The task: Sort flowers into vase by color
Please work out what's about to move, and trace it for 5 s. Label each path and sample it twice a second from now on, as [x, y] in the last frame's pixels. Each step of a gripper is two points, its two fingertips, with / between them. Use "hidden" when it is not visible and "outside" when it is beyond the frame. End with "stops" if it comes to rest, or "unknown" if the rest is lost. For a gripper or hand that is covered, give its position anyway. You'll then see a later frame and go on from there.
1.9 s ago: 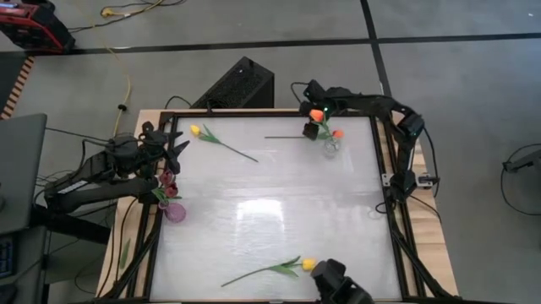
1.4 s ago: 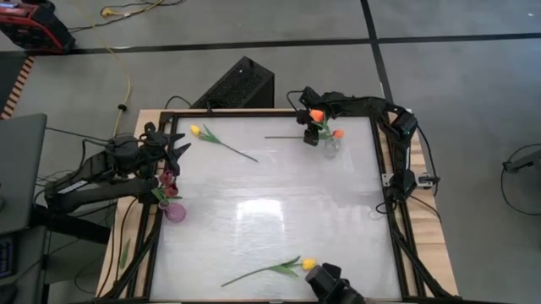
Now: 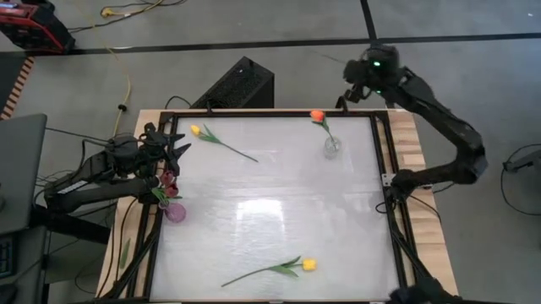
orange tulip: [359, 68] [332, 97] [304, 127] [269, 120] [248, 116] [248, 113] [247, 110] [247, 108] [250, 112] [257, 115] [261, 116]
robot's left gripper: [186, 136]/[191, 144] [187, 134]/[192, 142] [171, 117]/[175, 124] [202, 109]/[204, 117] [231, 130]/[233, 137] [232, 135]/[233, 141] [232, 135]/[232, 136] [230, 123]/[230, 123] [237, 131]/[237, 131] [241, 130]/[241, 130] [244, 129]/[244, 129]
robot's right gripper: [348, 66]/[348, 66] [325, 86]/[325, 86] [296, 130]/[296, 130] [254, 126]/[254, 126] [236, 127]/[236, 127] [237, 123]/[236, 123] [237, 123]/[236, 123] [250, 132]/[249, 121] [257, 125]/[253, 111] [248, 132]/[244, 117] [246, 132]/[244, 122]

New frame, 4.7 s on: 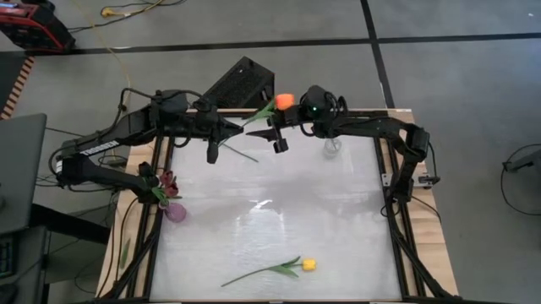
orange tulip: [260, 116] [261, 116] [285, 92] [311, 91] [338, 98] [351, 103] [353, 104] [352, 108] [350, 114] [350, 119] [353, 119]
robot's left gripper: [242, 130]/[242, 130] [244, 129]/[244, 129] [239, 122]/[241, 129] [214, 109]/[217, 121] [208, 117]/[211, 129] [199, 109]/[204, 119] [183, 102]/[191, 112] [182, 106]/[189, 116] [189, 115]/[195, 125] [198, 122]/[204, 131] [203, 124]/[209, 133]
robot's right gripper: [247, 133]/[243, 119] [246, 130]/[244, 124] [258, 111]/[258, 111] [332, 62]/[332, 62] [343, 96]/[343, 95] [345, 111]/[345, 111] [346, 109]/[346, 109] [346, 115]/[346, 115] [342, 122]/[343, 120] [348, 128]/[353, 120] [356, 138]/[358, 130]

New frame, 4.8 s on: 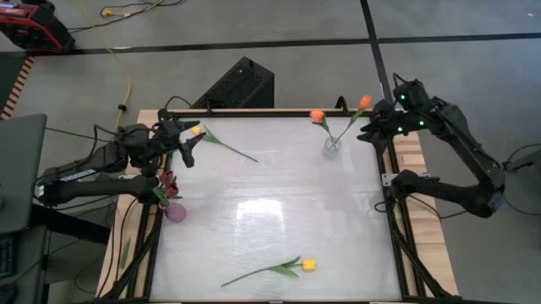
robot's left gripper: [200, 122]/[206, 132] [208, 120]/[214, 129] [196, 118]/[202, 128] [181, 118]/[187, 128] [184, 125]/[189, 135] [184, 126]/[189, 135] [184, 126]/[189, 135] [184, 125]/[189, 135] [181, 122]/[187, 130] stops
robot's right gripper: [355, 138]/[359, 130] [346, 128]/[346, 119] [287, 150]/[285, 140] [236, 171]/[236, 163] [245, 166]/[248, 160] [242, 161]/[245, 154] [246, 159]/[249, 152] [249, 160]/[251, 155] [239, 150]/[239, 145] [218, 152]/[220, 143] [212, 152]/[215, 142]

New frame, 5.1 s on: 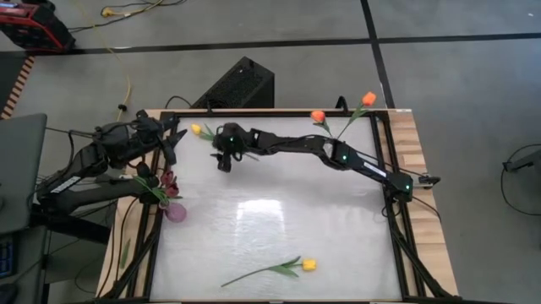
yellow tulip: [215, 139] [215, 139] [215, 139] [215, 139] [215, 139] [214, 142] [220, 145] [230, 149] [232, 156] [231, 163] [232, 178]
robot's left gripper: [181, 121]/[187, 130] [181, 113]/[188, 121] [191, 84]/[200, 88] [217, 110]/[222, 118] [221, 134]/[220, 143] [218, 144]/[217, 149] [218, 147]/[218, 147] [234, 147]/[234, 147] [235, 153]/[235, 153] [235, 158]/[235, 158] [236, 158]/[236, 161]
robot's right gripper: [210, 154]/[212, 144] [222, 138]/[223, 125] [266, 134]/[266, 118] [304, 155]/[303, 140] [304, 162]/[302, 148] [301, 158]/[300, 144] [302, 172]/[301, 159] [257, 172]/[254, 163] [246, 147]/[243, 141] [245, 145]/[242, 139] [243, 152]/[243, 151]

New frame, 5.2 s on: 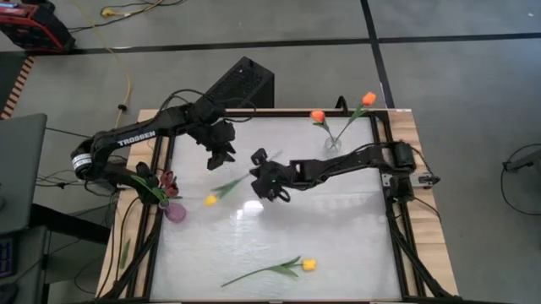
yellow tulip: [232, 184] [291, 153] [318, 133] [337, 115] [346, 106] [345, 104] [338, 106] [333, 112] [331, 117] stops
robot's left gripper: [235, 153]/[235, 160] [245, 136]/[245, 144] [246, 136]/[246, 144] [245, 136]/[246, 144] [245, 135]/[246, 144] [245, 136]/[246, 144] [245, 136]/[246, 144] [245, 136]/[246, 144] [245, 141]/[245, 149] [256, 161]/[254, 171] [250, 184]/[248, 197]
robot's right gripper: [250, 170]/[250, 169] [289, 157]/[289, 157] [323, 129]/[323, 129] [331, 121]/[331, 121] [340, 118]/[340, 118] [336, 117]/[337, 117] [335, 119]/[335, 118] [332, 121]/[335, 119] [333, 123]/[339, 117] [311, 152]/[315, 142] [302, 202]/[301, 190]

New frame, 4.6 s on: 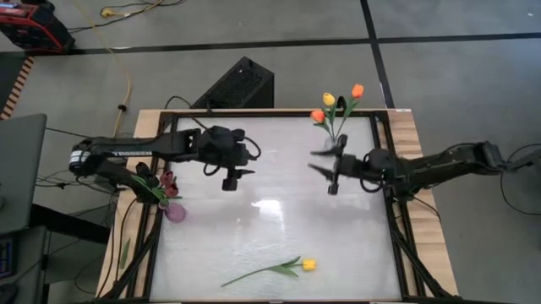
yellow tulip: [281, 269] [281, 269] [281, 269] [281, 269] [281, 269] [281, 269] [281, 259] [283, 245] [279, 225] [288, 232] [296, 241]
robot's left gripper: [256, 160]/[255, 171] [246, 197]/[243, 209] [239, 269]/[234, 282] [253, 274]/[252, 286] [263, 273]/[264, 285] [268, 267]/[269, 277] [271, 265]/[271, 265] [273, 249]/[273, 249] [267, 232]/[267, 232] [274, 234]/[274, 234] [282, 244]/[282, 244]
robot's right gripper: [308, 163]/[310, 152] [301, 209]/[299, 197] [300, 222]/[298, 211] [301, 227]/[298, 216] [307, 240]/[303, 228] [315, 250]/[311, 238] [317, 251]/[313, 239] [331, 270]/[325, 258] [306, 270]/[302, 258] [269, 259]/[265, 247] [271, 261]/[265, 249]

